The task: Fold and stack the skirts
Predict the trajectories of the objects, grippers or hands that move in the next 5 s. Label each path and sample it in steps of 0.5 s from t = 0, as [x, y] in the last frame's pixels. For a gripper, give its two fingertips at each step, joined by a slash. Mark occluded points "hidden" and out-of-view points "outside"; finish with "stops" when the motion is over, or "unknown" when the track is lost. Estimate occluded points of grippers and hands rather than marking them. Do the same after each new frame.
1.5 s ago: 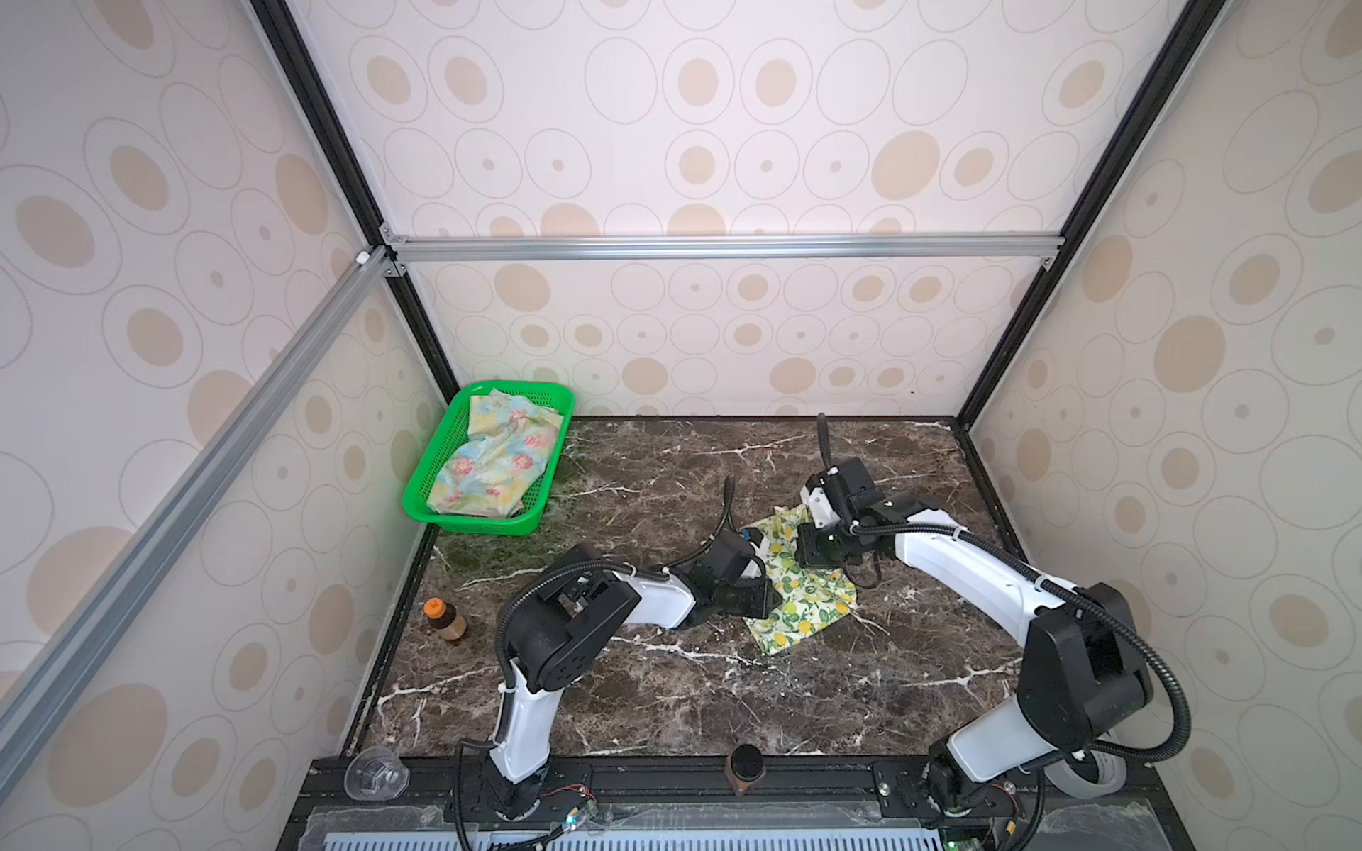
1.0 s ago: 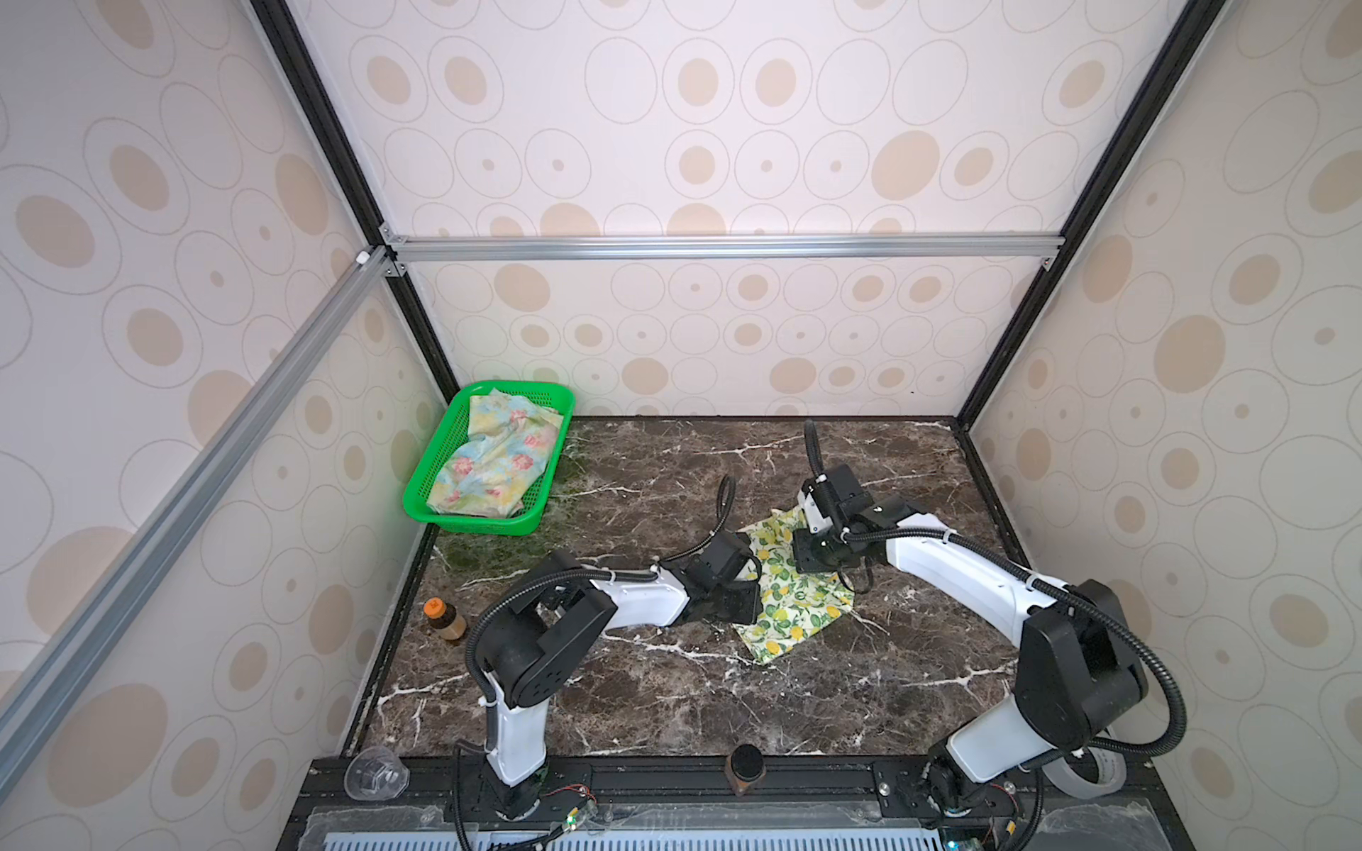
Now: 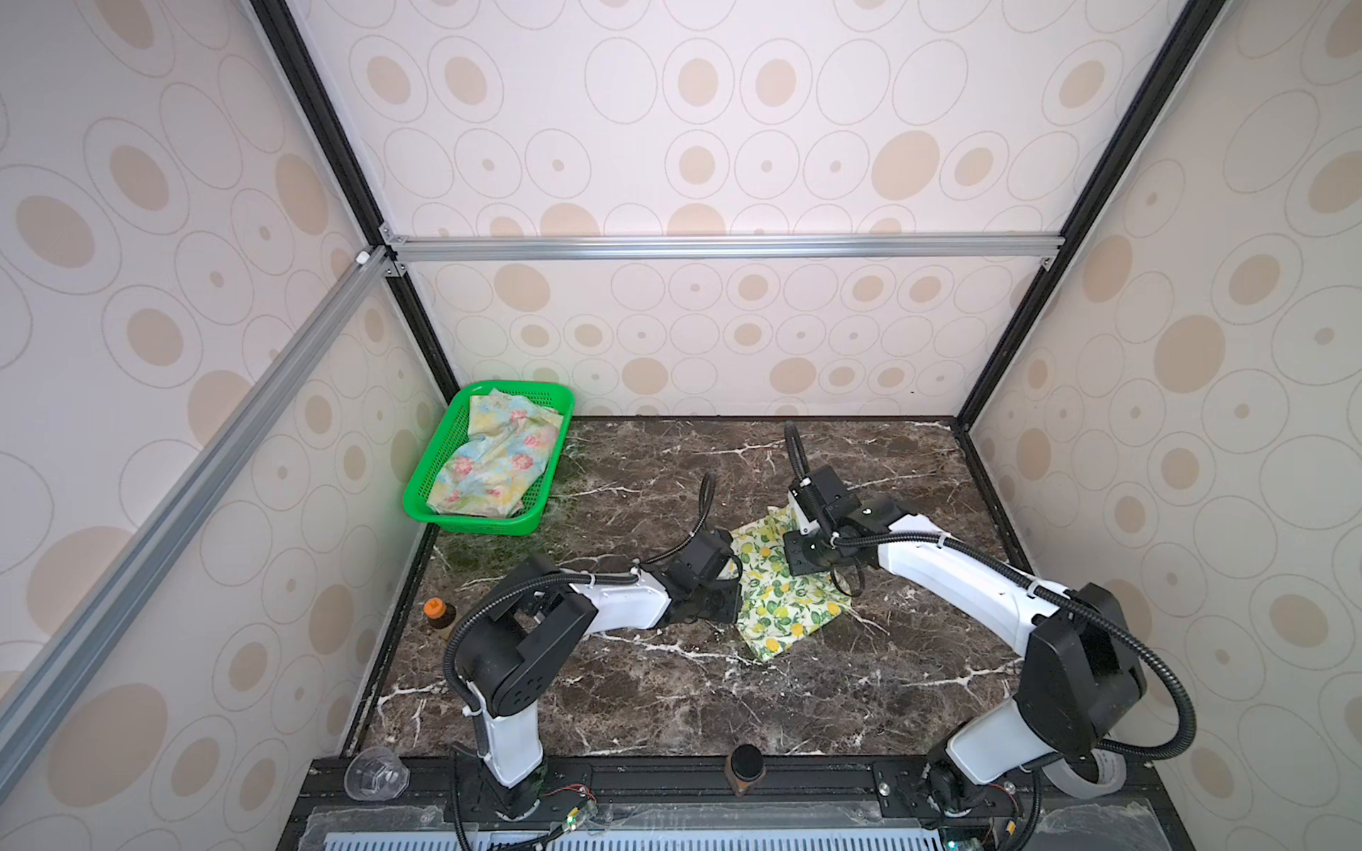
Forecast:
right gripper: [785, 564]/[785, 551] [778, 576]/[777, 564] [771, 588]/[769, 577] [764, 596]/[762, 585] [763, 598]/[761, 587] [762, 600]/[760, 589] stops

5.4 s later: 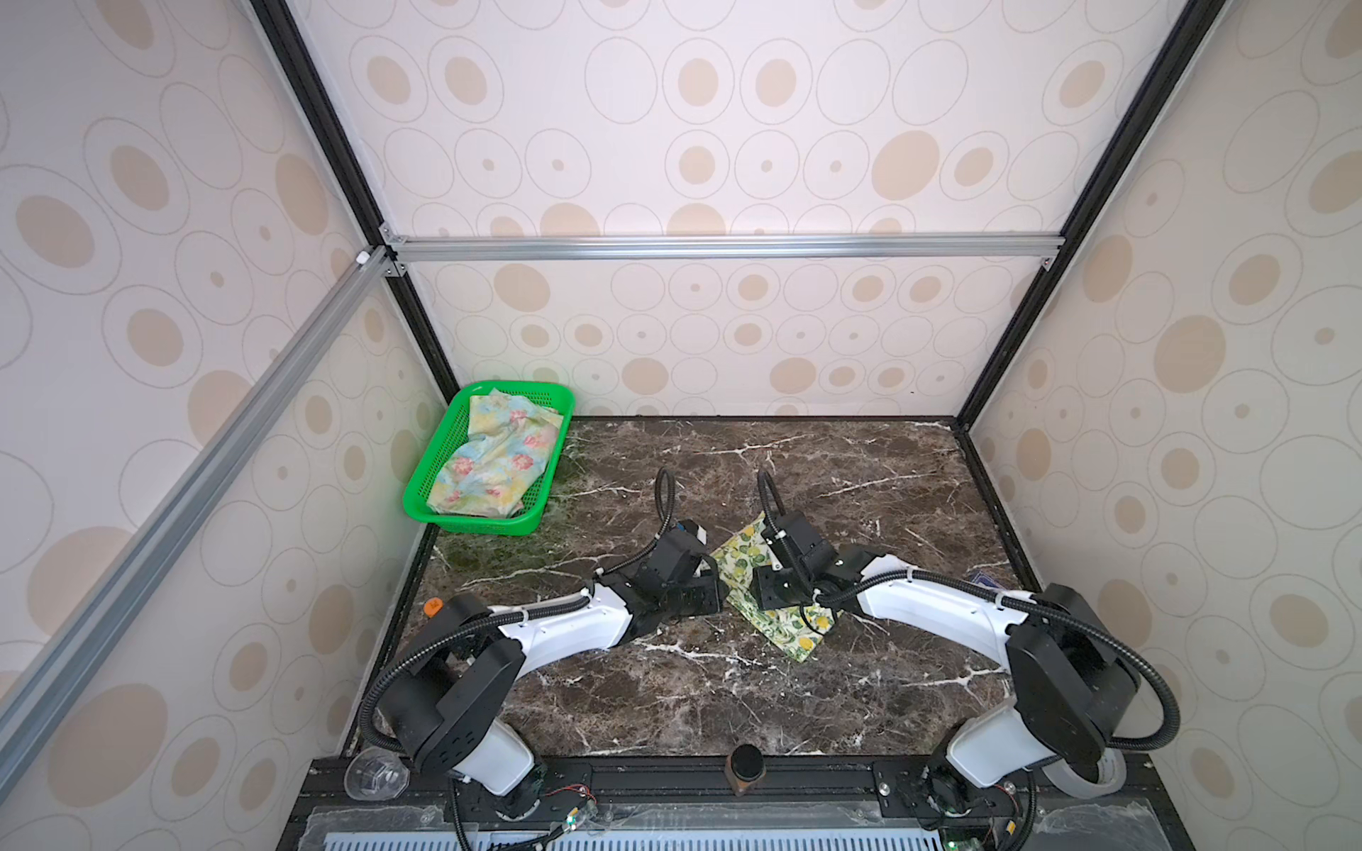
lemon-print skirt: [777, 585] [778, 585] [776, 584] [765, 582] [756, 580] [759, 577] [760, 577] [752, 572] stops
left gripper: [730, 596]/[730, 587] [745, 587]/[745, 577] [753, 576]/[753, 565] [742, 557]/[743, 547] [738, 551]/[742, 542] [756, 590]/[760, 580] [757, 608]/[760, 597] [736, 599]/[738, 588] [709, 577]/[712, 567] [719, 588]/[721, 575] [717, 621]/[719, 610]
right gripper: [753, 598]/[751, 585] [769, 612]/[767, 597] [774, 621]/[772, 606] [752, 616]/[750, 604] [743, 593]/[741, 580] [787, 553]/[787, 538] [790, 548]/[790, 535] [790, 561]/[790, 549] [778, 587]/[778, 574] [767, 566]/[767, 553] [775, 571]/[775, 558]

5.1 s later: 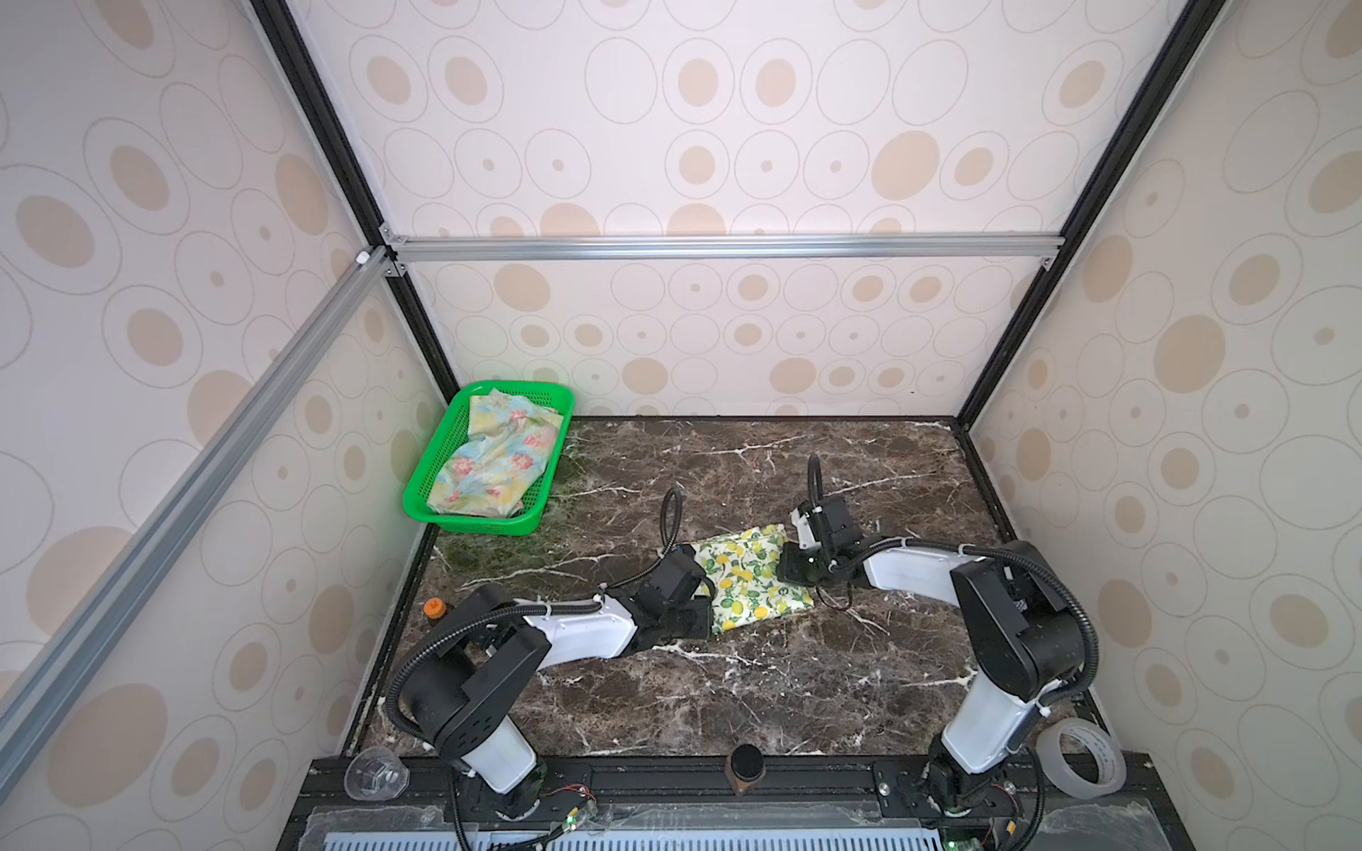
lemon-print skirt: [747, 577] [736, 579] [738, 579] [738, 579] [739, 579] [740, 579] [773, 557] [821, 525] [864, 502] [881, 483] [885, 479]
left gripper: [715, 628]/[717, 617] [698, 617]/[698, 604] [696, 613]/[698, 590] [698, 616]/[698, 596] [701, 619]/[701, 604] [702, 617]/[702, 604] [702, 604]/[704, 579] [694, 596]/[694, 572] [704, 567]/[704, 544] [710, 557]/[710, 533] [711, 555]/[711, 532]
right gripper: [777, 574]/[777, 562] [779, 591]/[781, 581] [782, 592]/[787, 574] [779, 594]/[784, 580] [782, 594]/[786, 583] [785, 596]/[787, 585] [826, 557]/[828, 547] [872, 525]/[875, 515] [915, 504]/[917, 494] [934, 480]/[936, 469] [931, 474]/[939, 459]

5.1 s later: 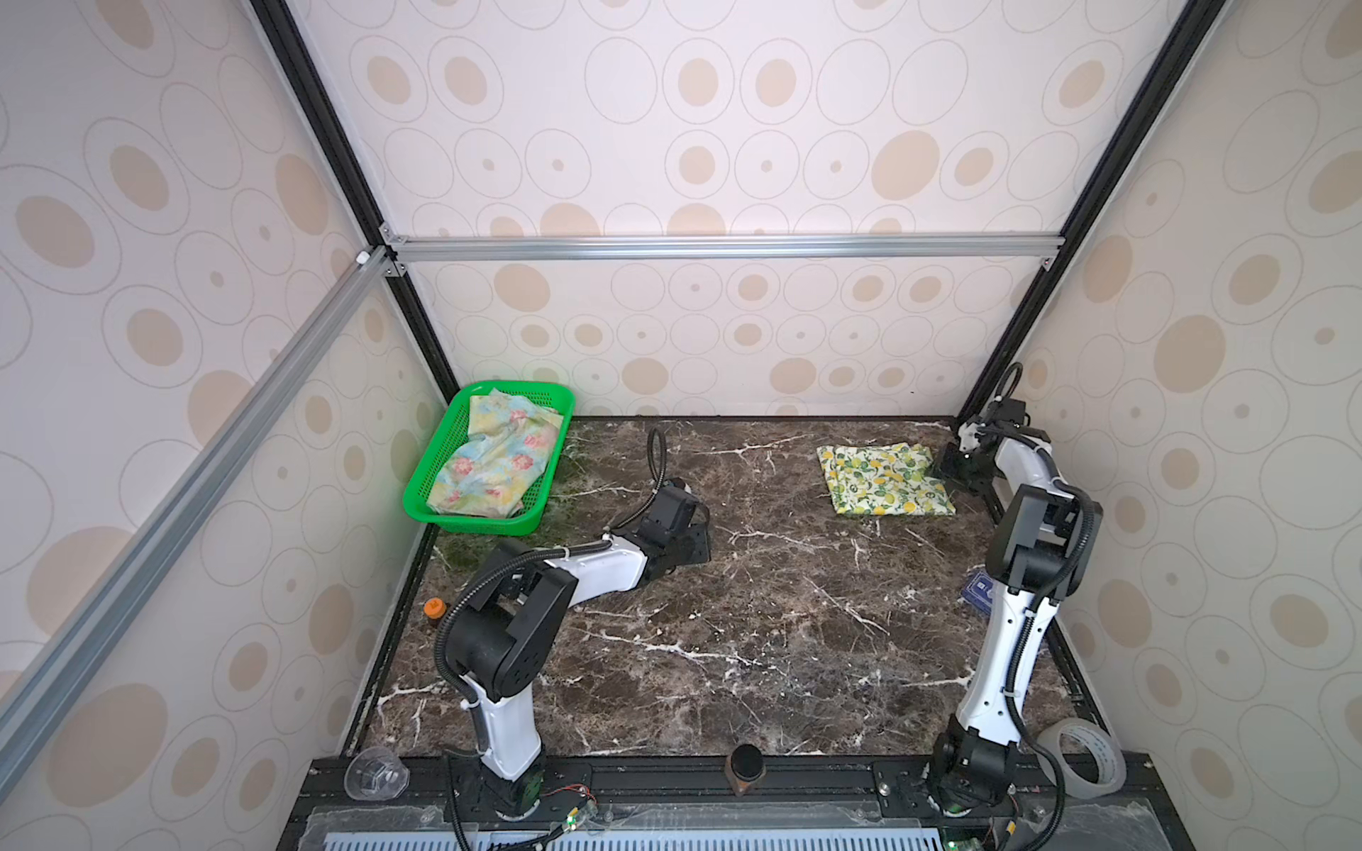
pastel floral skirt: [496, 457] [496, 457] [496, 457] [496, 457] [496, 457] [501, 452] [524, 425] [548, 398] [631, 426] [703, 507] [700, 534]
left gripper: [711, 555]/[711, 532] [669, 530]/[669, 508] [581, 491]/[582, 469] [511, 457]/[513, 436] [513, 450]/[513, 430] [519, 442]/[517, 427] [538, 376]/[534, 363] [556, 309]/[552, 298] [622, 326]/[618, 316] [659, 436]/[658, 425] [638, 507]/[637, 496]
right gripper: [930, 474]/[939, 457] [927, 470]/[933, 450] [879, 477]/[883, 459] [841, 483]/[843, 466] [844, 487]/[846, 470] [847, 488]/[849, 471] [849, 494]/[850, 476] [851, 500]/[851, 481] [843, 509]/[843, 490] [819, 543]/[819, 521] [781, 590]/[782, 567]

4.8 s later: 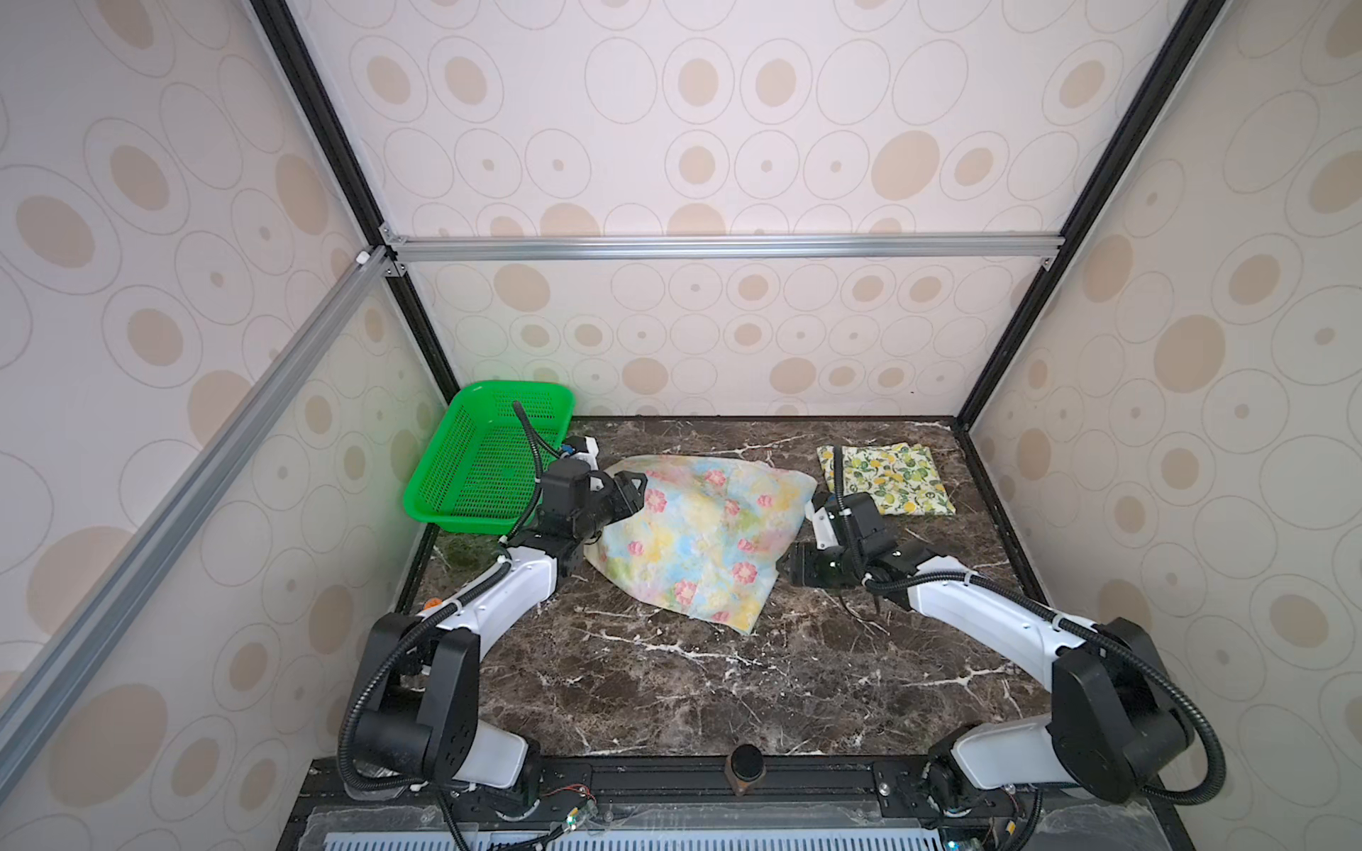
pastel floral skirt: [700, 534] [699, 534] [698, 535] [701, 538] [715, 538] [715, 538] [717, 538] [719, 538] [721, 535] [721, 534] [718, 512]
left gripper: [645, 489]/[645, 479] [627, 534]/[626, 522] [612, 571]/[611, 559] [613, 576]/[613, 564] [632, 587]/[632, 570] [643, 602]/[643, 585] [647, 604]/[647, 589] [650, 601]/[650, 588] [654, 582]/[655, 569] [657, 567]/[658, 554] [642, 509]/[640, 497]
right gripper: [794, 581]/[794, 555] [763, 603]/[765, 584] [743, 623]/[747, 608] [766, 624]/[769, 613] [790, 608]/[794, 598] [787, 608]/[792, 598] [787, 608]/[792, 598] [787, 608]/[792, 598] [789, 621]/[792, 611] [788, 626]/[790, 616] [803, 557]/[805, 547]

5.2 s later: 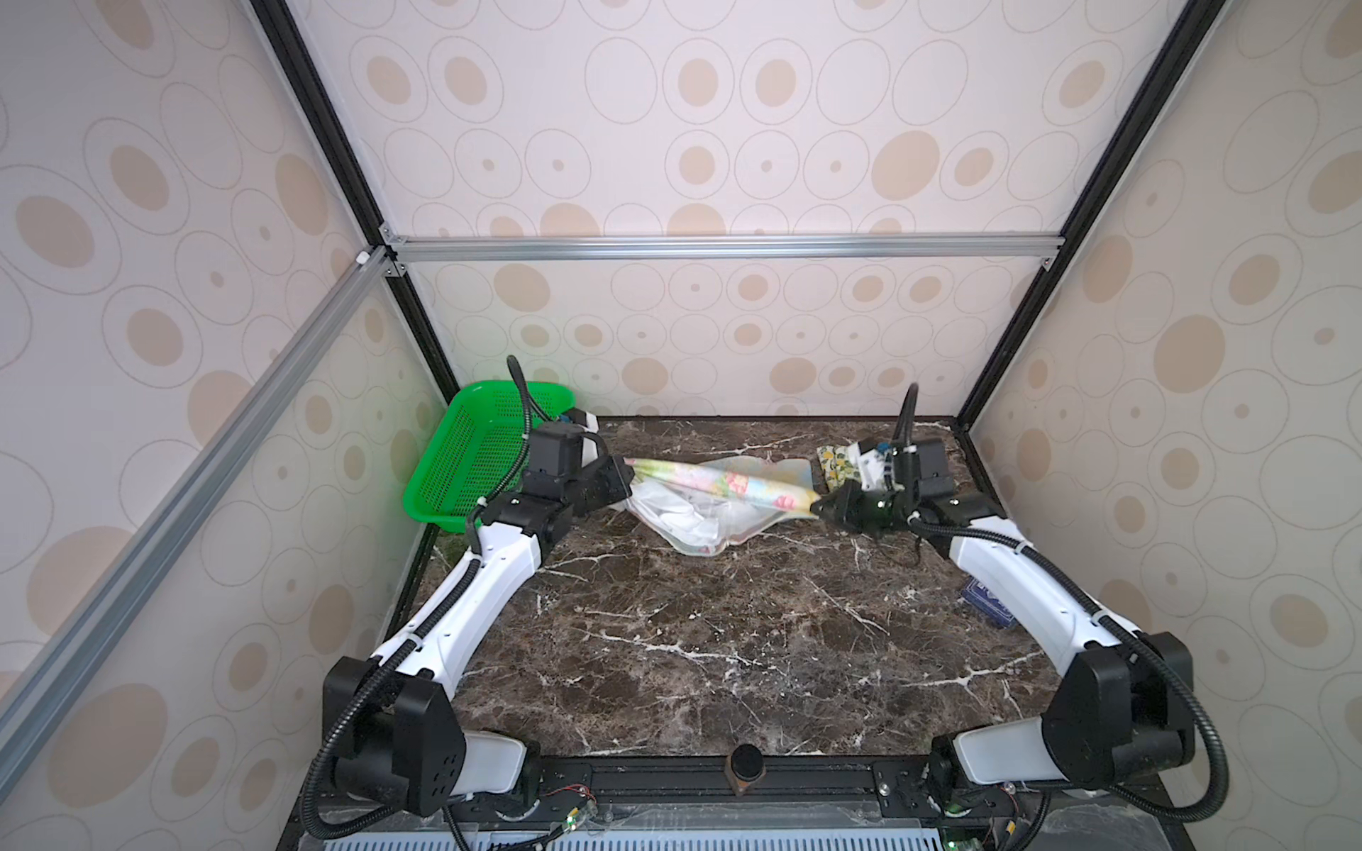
pastel floral skirt: [715, 498] [719, 474] [719, 461] [716, 489] [728, 534] stops
left gripper: [632, 472]/[628, 462] [626, 428]/[621, 419] [634, 412]/[629, 402] [627, 482]/[624, 471] [617, 584]/[618, 560] [643, 608]/[642, 584] [668, 617]/[662, 594] [673, 615]/[666, 594] [676, 612]/[672, 594] [679, 604]/[677, 589] [679, 589]/[679, 577]
right gripper: [813, 511]/[815, 502] [826, 462]/[828, 453] [826, 439]/[828, 431] [822, 509]/[823, 499] [826, 588]/[822, 574] [827, 591]/[823, 577] [828, 591]/[824, 579] [828, 591]/[824, 579] [828, 591]/[824, 579] [827, 596]/[824, 583] [826, 608]/[824, 598]

